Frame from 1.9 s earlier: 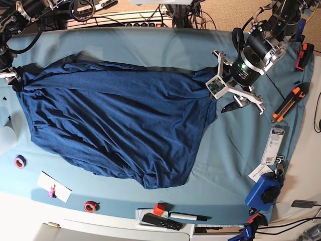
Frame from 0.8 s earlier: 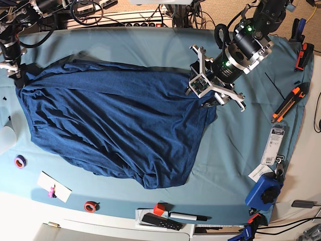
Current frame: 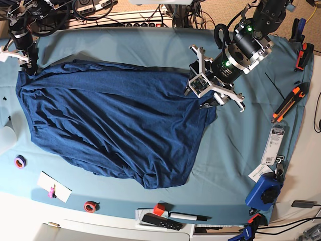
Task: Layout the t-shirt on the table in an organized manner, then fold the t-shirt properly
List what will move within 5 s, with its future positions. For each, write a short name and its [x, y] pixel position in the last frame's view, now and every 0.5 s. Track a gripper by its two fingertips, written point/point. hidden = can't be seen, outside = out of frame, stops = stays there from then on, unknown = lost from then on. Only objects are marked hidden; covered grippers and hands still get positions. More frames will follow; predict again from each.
blue t-shirt: [122, 118] [122, 118] [122, 118] [122, 118] [122, 118] [122, 118] [122, 118] [122, 118] [122, 118] [122, 110] [122, 101]
robot's left gripper: [198, 110]/[187, 97] [198, 110]/[187, 97] [198, 110]/[187, 97] [202, 114]/[190, 101] [227, 115]/[213, 107] [238, 99]/[226, 97] [236, 84]/[227, 85] [216, 82]/[207, 81] [210, 82]/[209, 82] [215, 71]/[214, 70] [216, 54]/[215, 54]
robot's right gripper: [37, 74]/[35, 66] [33, 80]/[30, 72] [40, 83]/[39, 75] [40, 86]/[39, 86] [39, 84]/[38, 83] [35, 83]/[35, 83] [35, 84]/[34, 84] [35, 84]/[34, 84] [35, 84]/[34, 84] [22, 80]/[22, 80] [25, 66]/[25, 66]

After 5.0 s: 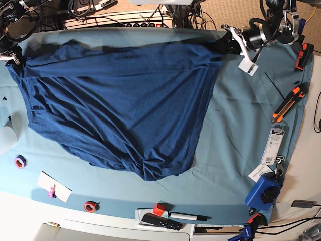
robot's left gripper: [216, 54]/[215, 54] [224, 55]/[223, 55] [229, 56]/[220, 51] [229, 56]/[220, 51] [224, 53]/[224, 53] [218, 63]/[218, 63] [219, 55]/[219, 54] [230, 54]/[221, 51] [258, 57]/[250, 56] [248, 58]/[245, 59] [242, 51]/[237, 51]
robot's right gripper: [25, 66]/[25, 66] [22, 67]/[21, 66] [24, 64]/[19, 58] [23, 64]/[18, 59] [22, 61]/[22, 60] [21, 70]/[21, 70] stops

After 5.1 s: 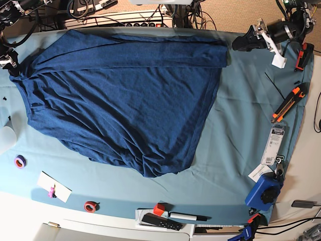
blue t-shirt: [122, 96] [122, 96] [122, 96] [122, 96] [122, 96] [121, 95] [121, 96] [120, 100] [119, 108] [121, 108] [123, 108]
robot's left gripper: [242, 51]/[237, 51] [227, 51]/[222, 50] [227, 51]/[222, 50] [215, 46]/[215, 45] [219, 45]/[219, 45] [218, 44]/[218, 43] [217, 46]/[217, 46] [218, 69]/[218, 69] [231, 104]/[230, 104] [228, 99]/[227, 98] [233, 63]/[233, 63]
robot's right gripper: [21, 73]/[21, 72] [21, 73]/[21, 72] [21, 73]/[21, 72] [21, 73]/[21, 72] [22, 73]/[22, 72] [14, 71]/[13, 71] [15, 67]/[15, 67] [15, 80]/[15, 80] [19, 83]/[19, 83] [23, 81]/[23, 81] [35, 65]/[34, 65]

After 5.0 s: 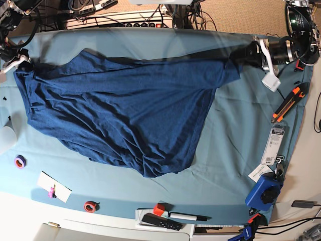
blue t-shirt: [123, 108] [122, 111] [120, 115] [121, 115] stops
robot's left gripper: [233, 63]/[233, 63] [233, 112]/[233, 112] [218, 98]/[217, 98] [220, 106]/[220, 106] [231, 110]/[230, 110] [234, 109]/[234, 108] [239, 108]/[233, 104] [214, 88]/[208, 82] [150, 70]/[148, 59] [115, 77]/[115, 67] [98, 81]/[99, 71]
robot's right gripper: [35, 65]/[34, 65] [28, 103]/[28, 103] [38, 84]/[38, 83] [37, 90]/[37, 90] [21, 91]/[21, 91] [18, 93]/[17, 93] [19, 94]/[15, 91] [20, 95]/[15, 91] [24, 94]/[20, 90] stops

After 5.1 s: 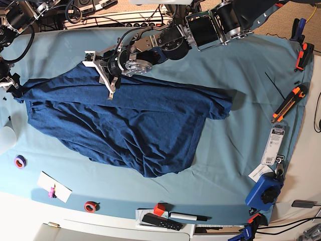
robot's left gripper: [97, 81]/[99, 72] [98, 73]/[98, 73] [81, 93]/[81, 92] [110, 116]/[110, 116] [112, 132]/[108, 119] [107, 128]/[101, 115] [112, 119]/[106, 106] [113, 119]/[107, 106] [113, 119]/[107, 106] [119, 135]/[111, 124] [175, 163]/[163, 158]
robot's right gripper: [24, 94]/[20, 90] [24, 94]/[20, 91] [24, 94]/[20, 90] [24, 94]/[20, 90] [24, 94]/[20, 91] [39, 93]/[35, 90] [25, 97]/[23, 92] [22, 93]/[20, 87] [37, 100]/[33, 95] [37, 96]/[37, 96] [37, 96]/[37, 96]

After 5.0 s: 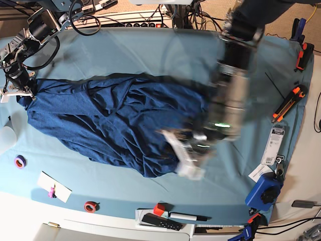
blue t-shirt: [123, 119] [123, 119] [123, 119] [123, 119] [124, 116] [125, 107] [126, 95] [126, 88] stops
robot's left gripper: [175, 163]/[163, 158] [229, 112]/[217, 110] [220, 105]/[209, 103] [205, 103]/[200, 102] [203, 97]/[201, 96] [212, 81]/[211, 80] [212, 61]/[211, 60] [217, 59]/[215, 58] [221, 63]/[212, 58] [230, 79]/[221, 73] [223, 95]/[212, 86]
robot's right gripper: [37, 96]/[37, 96] [37, 96]/[37, 96] [37, 96]/[37, 96] [38, 96]/[37, 95] [29, 93]/[29, 92] [26, 82]/[25, 81] [26, 67]/[26, 67] [21, 59]/[21, 58] [22, 63]/[17, 59] [1, 77]/outside outside

